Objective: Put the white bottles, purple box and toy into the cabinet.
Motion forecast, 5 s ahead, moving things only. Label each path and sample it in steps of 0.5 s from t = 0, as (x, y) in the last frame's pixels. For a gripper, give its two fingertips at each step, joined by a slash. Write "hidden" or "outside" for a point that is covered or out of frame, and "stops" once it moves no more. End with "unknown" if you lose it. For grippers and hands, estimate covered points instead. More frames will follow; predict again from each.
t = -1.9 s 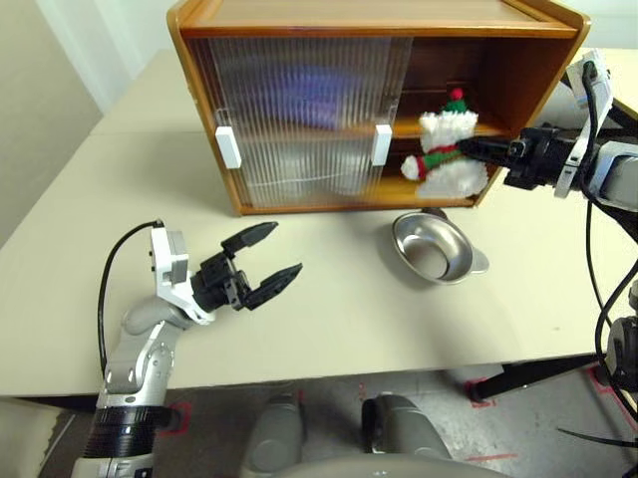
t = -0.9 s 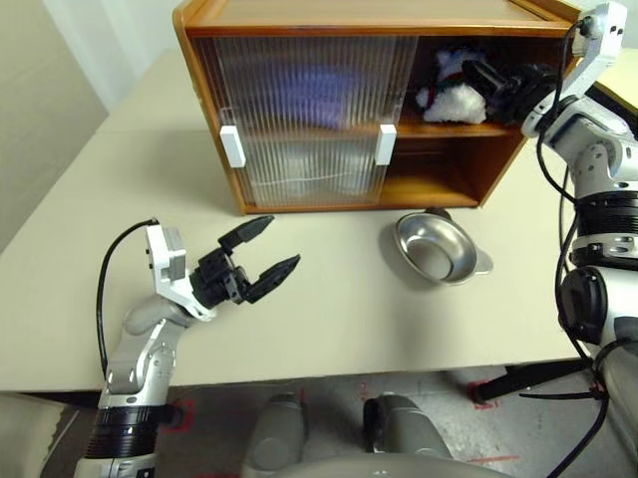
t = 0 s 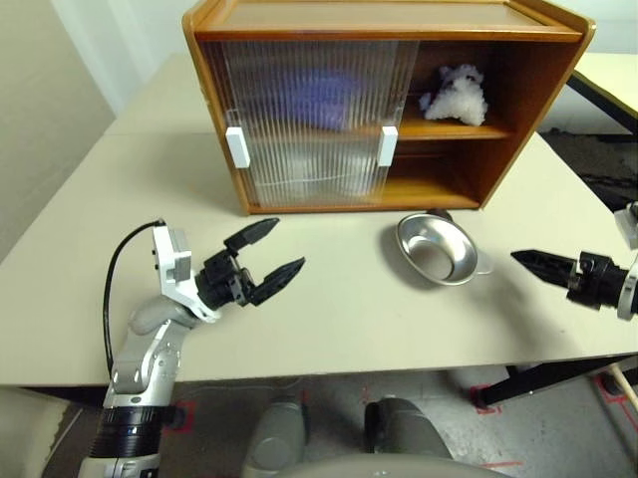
steel bowl with handles: (439, 248) (439, 248) (433, 249) (432, 220) (436, 194) (432, 176) (426, 165) stops
right gripper: (510, 254)/(516, 252) (481, 250)/(487, 249) (472, 252)/(476, 250) (471, 226)/(475, 224) (469, 204)/(473, 202) (458, 187)/(463, 184) (446, 172)/(451, 169) (440, 167)/(452, 157) (428, 169)/(446, 153) (405, 170)/(418, 160) (382, 172)/(389, 167)

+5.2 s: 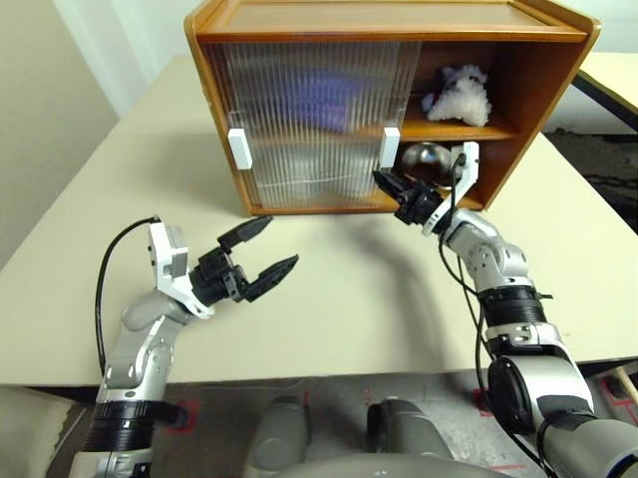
white plush toy: (460, 98) (460, 98) (469, 97) (474, 99) (464, 98) (460, 98) (457, 97) (452, 97) stops
ribbed glass sliding door: (321, 122) (323, 121) (333, 116) (339, 121) (333, 122) (339, 122) (370, 122) (411, 121) (445, 121) stops
left gripper: (273, 217)/(299, 256) (274, 218)/(300, 256) (274, 219)/(300, 257) (275, 218)/(301, 257) (275, 217)/(301, 257) (276, 215)/(302, 255) (276, 215)/(302, 254) (276, 215)/(301, 255) (274, 216)/(299, 255) (251, 216)/(279, 250) (176, 214)/(216, 229)
right gripper: (373, 172)/(378, 170) (372, 155)/(377, 154) (384, 150)/(389, 149) (392, 153)/(396, 152) (381, 142)/(386, 141) (387, 136)/(392, 135) (420, 132)/(425, 132) (463, 126)/(468, 125) (498, 122)/(504, 122) (504, 143)/(515, 142) (497, 207)/(527, 204)

